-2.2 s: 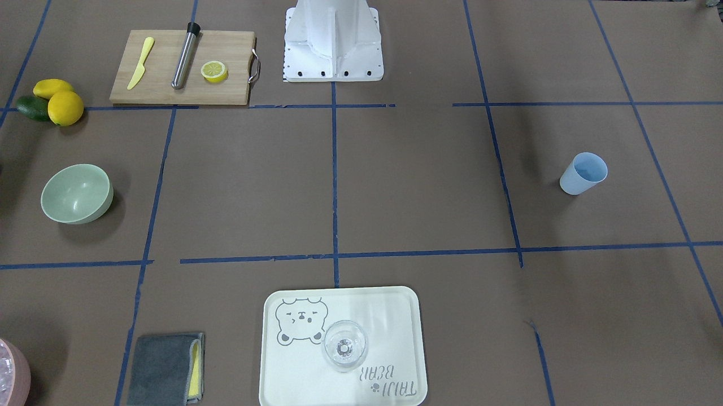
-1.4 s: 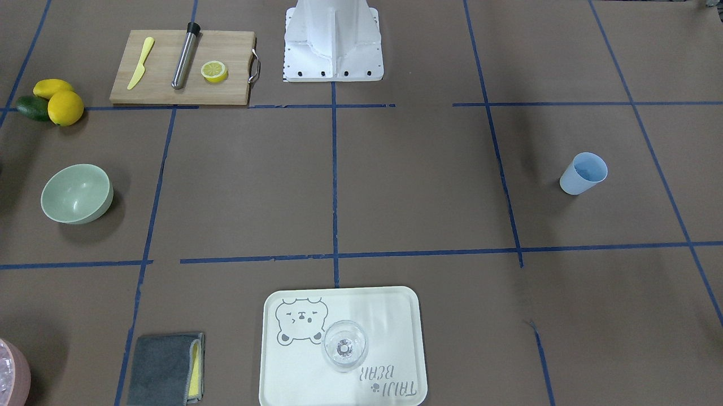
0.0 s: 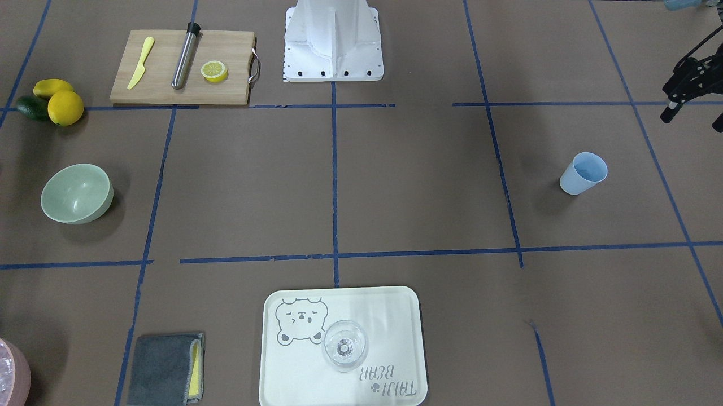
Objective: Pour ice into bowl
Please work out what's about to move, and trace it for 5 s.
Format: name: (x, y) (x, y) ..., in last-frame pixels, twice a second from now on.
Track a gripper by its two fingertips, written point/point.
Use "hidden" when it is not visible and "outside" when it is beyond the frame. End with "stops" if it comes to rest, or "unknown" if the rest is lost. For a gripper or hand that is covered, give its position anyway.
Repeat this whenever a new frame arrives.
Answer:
green bowl: (77, 194) (77, 194) (79, 193) (86, 190) (94, 187) (150, 186) (263, 175) (359, 166) (383, 172) (407, 178) (424, 181)
robot's left gripper: (706, 128)/(658, 119) (683, 128)/(636, 119) (678, 128)/(631, 120) (674, 128)/(628, 120) (631, 132)/(588, 127) (586, 126)/(548, 123) (585, 123)/(547, 121) (594, 135)/(558, 133) (602, 140)/(566, 138) (603, 154)/(566, 153) (604, 158)/(567, 159)
robot's right gripper: outside (39, 185)/outside (71, 196)/(35, 198) (70, 197)/(52, 198) (72, 193)/(70, 193) (121, 190)/(119, 190) (243, 185)/(241, 185) (354, 166)/(352, 166) (397, 178)/(395, 178) (403, 174)/(396, 173) (427, 170)/(392, 165)

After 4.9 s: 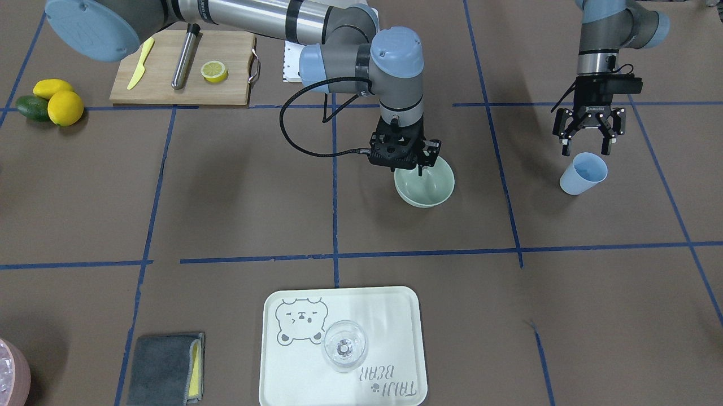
light blue cup: (583, 174) (583, 174) (583, 174) (583, 174) (583, 174) (583, 174) (577, 171) (563, 166) (557, 164) (545, 163) (524, 162)
robot's left gripper: (604, 157)/(567, 157) (601, 166)/(563, 167) (598, 172)/(561, 174) (593, 179)/(556, 181) (596, 178)/(559, 181) (595, 180)/(562, 182) (587, 180)/(560, 181) (571, 174)/(544, 173) (561, 174)/(530, 173) (556, 171)/(524, 172) (544, 169)/(510, 172)
robot's right gripper: (421, 171)/(394, 168) (430, 170)/(391, 165) (414, 178)/(373, 172) (392, 192)/(349, 186) (372, 197)/(328, 191) (361, 196)/(318, 191) (357, 193)/(313, 189) (348, 187)/(304, 183) (337, 182)/(294, 178) (322, 175)/(279, 172) (313, 167)/(269, 166)

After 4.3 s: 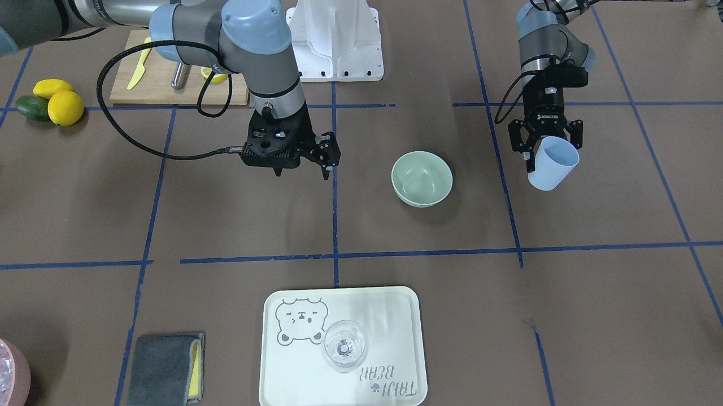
light blue cup: (554, 164) (532, 163) (511, 162) (497, 161) (489, 161) (481, 162) (479, 161) (480, 159) (479, 159) (476, 157) (470, 152)
robot's left gripper: (563, 171)/(532, 171) (546, 170)/(513, 172) (530, 166)/(497, 171) (515, 166)/(488, 174) (502, 157)/(483, 171) (488, 157)/(479, 173) (486, 155)/(484, 171) (485, 153)/(488, 169) (483, 153)/(489, 168) (482, 151)/(488, 166) (474, 144)/(480, 159)
robot's right gripper: (325, 176)/(281, 173) (317, 170)/(273, 168) (310, 166)/(267, 165) (307, 167)/(264, 166) (299, 165)/(257, 165) stops

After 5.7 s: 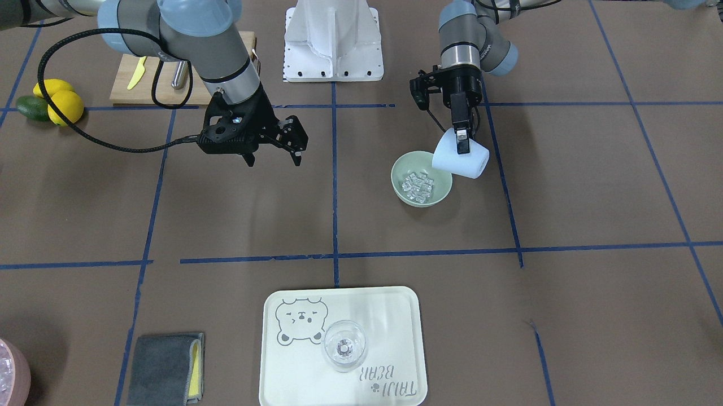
light blue cup: (460, 155) (490, 156) (519, 158) (550, 157) (580, 154) (602, 151) (602, 155) (604, 162) (603, 166) (597, 167) (592, 168)
robot's left gripper: (463, 152)/(468, 164) (480, 162)/(483, 171) (521, 165)/(516, 170) (571, 159)/(557, 163) (607, 158)/(581, 160) (618, 160)/(585, 159) (617, 164)/(584, 161) (620, 172)/(589, 170) (610, 177)/(580, 174) (604, 178)/(575, 176) (603, 177)/(571, 175)

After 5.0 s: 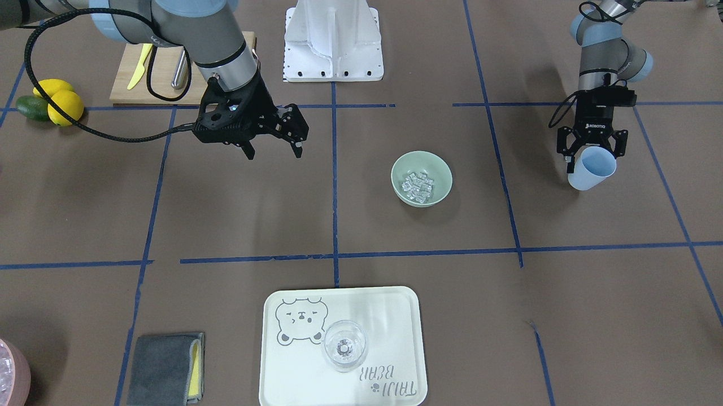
robot's left gripper: (603, 177)/(571, 175) (607, 176)/(568, 173) (602, 176)/(563, 172) (599, 174)/(561, 169) (601, 173)/(562, 169) (603, 173)/(564, 168) (609, 169)/(570, 164) (619, 166)/(577, 160) (635, 167)/(588, 163) (666, 177)/(614, 170) (711, 184)/(655, 172)
robot's right gripper: (298, 155)/(254, 157) (298, 154)/(255, 157) (298, 155)/(254, 157) (297, 154)/(254, 157) (298, 155)/(254, 157) (298, 155)/(255, 157) (299, 154)/(256, 156) (302, 153)/(259, 155) (319, 145)/(278, 147) (349, 141)/(309, 142) (377, 154)/(337, 153)

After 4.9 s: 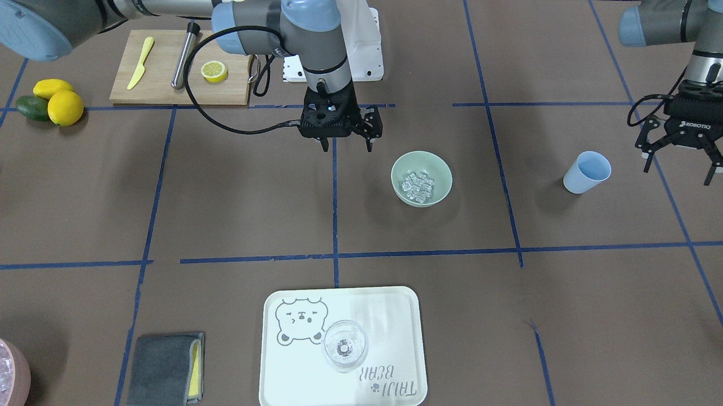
green bowl: (421, 179) (421, 179) (421, 179) (423, 179) (425, 178) (426, 165) (382, 158) (283, 159) (189, 161) (120, 171) (83, 179)
ice cubes: (418, 186) (418, 186) (418, 186) (418, 186) (417, 185) (420, 173) (380, 166) (286, 165) (198, 167) (132, 176) (97, 183)
robot's left gripper: (702, 184)/(647, 172) (720, 187)/(667, 173) (722, 189)/(670, 173) outside/(677, 164) outside/(681, 160) outside/(681, 159) outside/(677, 164) outside/(686, 160) outside/(714, 151) outside/(720, 150) outside/(720, 150)
robot's right gripper: (367, 149)/(327, 149) (401, 169)/(361, 168) (413, 177)/(375, 176) (408, 179)/(374, 178) (400, 178)/(394, 178) (407, 169)/(404, 169) (355, 157)/(352, 157) (256, 161)/(253, 161) (159, 169)/(156, 170) (86, 178)/(84, 178) (57, 184)/(54, 184)

